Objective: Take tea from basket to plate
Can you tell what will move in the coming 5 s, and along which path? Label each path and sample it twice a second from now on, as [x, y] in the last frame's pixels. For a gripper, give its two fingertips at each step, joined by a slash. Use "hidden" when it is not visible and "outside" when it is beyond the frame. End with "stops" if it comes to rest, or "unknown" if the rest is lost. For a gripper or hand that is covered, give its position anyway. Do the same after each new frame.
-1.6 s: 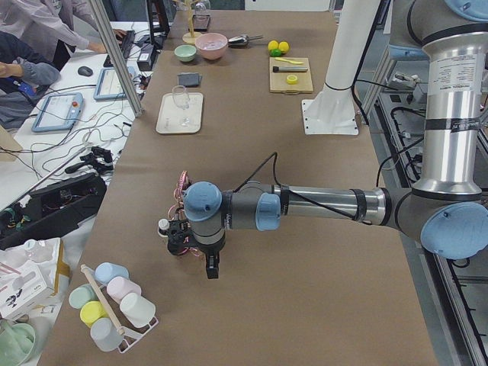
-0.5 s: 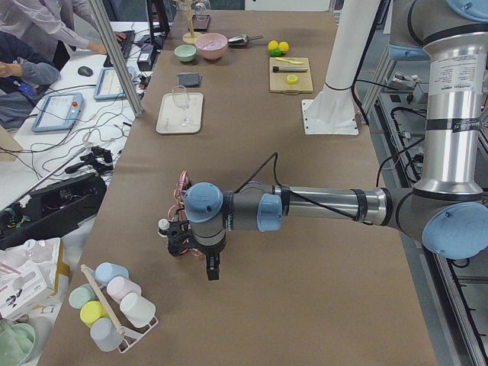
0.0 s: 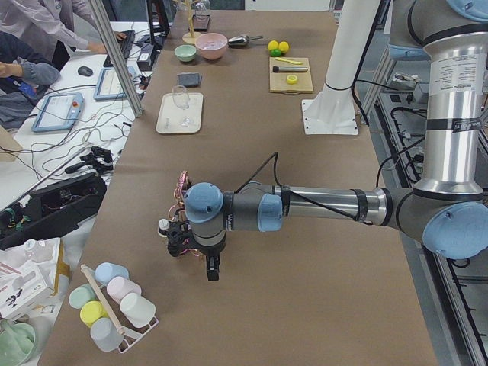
robot's left gripper: [215, 274]/[215, 245] [215, 274]/[215, 245] [213, 273]/[214, 244] [210, 270]/[212, 241] [209, 258]/[214, 230] [200, 238]/[217, 215] [186, 215]/[213, 203] [175, 197]/[204, 194] [166, 191]/[196, 190] [165, 187]/[194, 186] [170, 186]/[197, 186]
robot's right gripper: [254, 2]/outside [254, 2]/outside [254, 2]/outside [254, 2]/outside [254, 2]/outside [254, 2]/outside [254, 1]/outside [254, 0]/outside [248, 0]/outside outside [235, 1]/outside

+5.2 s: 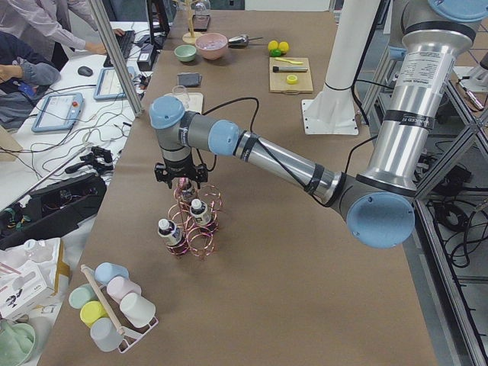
copper wire basket: [194, 220] [198, 218] [201, 217] [203, 213] [199, 205] [196, 197] [198, 187] [202, 175] [206, 163] [217, 147] [228, 131]
tea bottle: [188, 195] [191, 194] [193, 192] [195, 189] [193, 181] [191, 173] [191, 163] [192, 152] [194, 141] [205, 126] [216, 110]
tea bottle: [172, 236] [176, 236] [180, 235] [182, 231] [178, 222] [175, 213] [178, 202] [183, 189] [189, 177] [202, 159] [216, 141]
tea bottle: [203, 215] [206, 213] [210, 212] [211, 208] [208, 201] [205, 193] [206, 183] [211, 171] [215, 159] [226, 141] [237, 124]
robot's left gripper: [172, 186]/[198, 187] [179, 188]/[195, 189] [183, 187]/[190, 188] [182, 184]/[188, 184] [183, 178]/[189, 179] [182, 166]/[188, 167] [183, 157]/[189, 158] [186, 143]/[192, 144] [197, 126]/[202, 127] [205, 109]/[210, 110] [217, 96]/[222, 97]
robot's right gripper: [233, 4]/outside [227, 19]/[225, 15] [221, 28]/[218, 24] [218, 28]/[214, 24] [218, 28]/[214, 24] [218, 28]/[214, 24] [217, 28]/[214, 24] [217, 28]/[213, 24] [217, 27]/[213, 24] [216, 27]/[212, 23] [213, 28]/[208, 25]

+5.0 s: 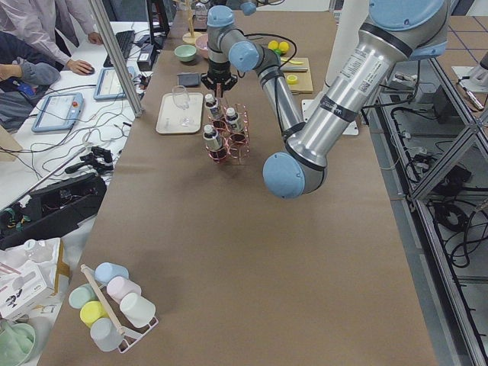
copper wire basket: [227, 132] [237, 121] [247, 109] [250, 106] [251, 103] [252, 103] [252, 104] [253, 105] stops
tea bottle: [215, 111] [224, 101] [233, 91] [236, 87] [238, 85] [240, 85] [240, 87] [240, 89] stops
tea bottle: [215, 143] [226, 130] [237, 118] [240, 114] [242, 112] [243, 111] [243, 112] [244, 113] [245, 114] stops
tea bottle: [236, 125] [245, 113] [255, 101] [257, 98] [259, 96] [260, 96] [260, 97] [261, 99] stops
robot's left gripper: [216, 97]/[221, 98] [225, 84]/[230, 84] [234, 72]/[239, 72] [245, 66]/[249, 66] [248, 66]/[252, 66] [247, 68]/[252, 68] stops
robot's right gripper: [213, 28]/[208, 25] [211, 29]/[205, 26] [211, 29]/[204, 26] [212, 30]/[203, 28] [213, 35]/[204, 34] [218, 46]/[209, 47] [221, 49]/[211, 48] [227, 56]/[216, 54] [234, 68]/[223, 65] [238, 72]/[227, 68] [241, 76]/[229, 72]

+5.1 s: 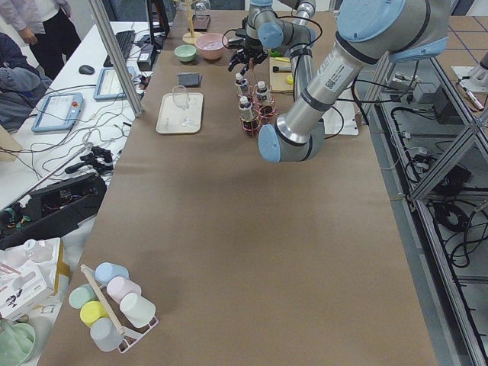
tea bottle: [243, 90] [243, 90] [243, 89] [243, 88] [244, 85] [245, 83] [246, 81] [248, 79] [245, 73] [238, 62] [227, 56]
robot's right gripper: [241, 76]/[229, 72] [242, 78]/[231, 74] [239, 79]/[231, 76] [237, 79]/[233, 78] [238, 76]/[234, 75] [240, 71]/[236, 70] [242, 66]/[238, 65] [245, 61]/[241, 60] [246, 55]/[242, 54] [238, 43]/[234, 42] [228, 32]/[223, 31]

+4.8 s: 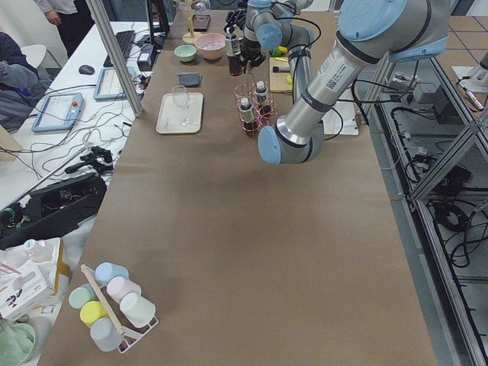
copper wire basket: [255, 106] [240, 111] [225, 117] [216, 136] [211, 166] [208, 188] [208, 201] [206, 213] [190, 222] [190, 224] [191, 226]
tea bottle: [233, 55] [215, 58] [196, 61] hidden hidden hidden hidden hidden [185, 88] stops
tea bottle: [248, 116] [231, 122] [214, 129] [203, 150] [197, 183] [193, 207] [191, 221] [188, 234] [169, 241] [170, 243] [171, 245]
tea bottle: [263, 99] [249, 106] [234, 114] [225, 133] [221, 161] [218, 182] [217, 194] [215, 207] [200, 217] [199, 220] [200, 222]
robot's left gripper: [246, 74]/[250, 74] [236, 75]/[240, 75] [219, 81]/[224, 82] [200, 102]/[205, 102] [187, 131]/[193, 131] [186, 157]/[192, 157] [186, 175]/[192, 175] [179, 189]/[186, 189] [173, 196]/[180, 196] [170, 201]/[176, 202] [169, 202]/[176, 202]
robot's right gripper: [232, 35]/[227, 34] [215, 30]/[211, 29] [192, 38]/[188, 35] [179, 51]/[176, 48] [178, 64]/[175, 61] [178, 70]/[176, 67] [179, 73]/[177, 70] [183, 74]/[176, 67] [184, 68]/[176, 60] [194, 45]/[187, 38] [214, 23]/[212, 16]

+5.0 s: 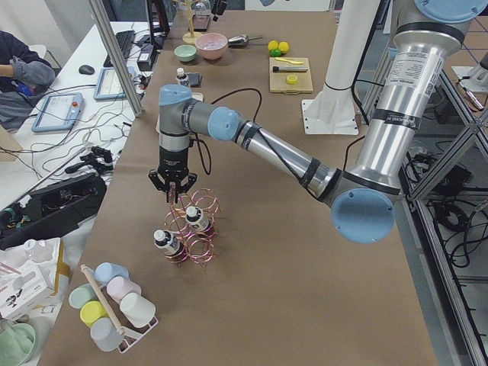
copper wire basket: [191, 226] [191, 223] [191, 219] stops
tea bottle: [171, 246] [173, 243] [175, 240] [178, 238] [180, 237] stops
tea bottle: [200, 222] [200, 218] [200, 214] [201, 212] [203, 211] [204, 209] [204, 209] [204, 209] [204, 209] [204, 209] hidden
robot's left gripper: [169, 202]/[175, 202] [171, 200]/[177, 201] [171, 196]/[178, 197] [173, 192]/[179, 192] [168, 192]/[184, 191] [162, 188]/[190, 187] [158, 187]/[187, 185] [158, 183]/[184, 173] [171, 175]/[184, 156] [188, 207]/[192, 183] [209, 247]/[210, 220]
robot's right gripper: [213, 24]/[210, 17] [222, 9]/[221, 1] [233, 3]/outside [238, 9]/[241, 3] [240, 10]/[242, 4] stops

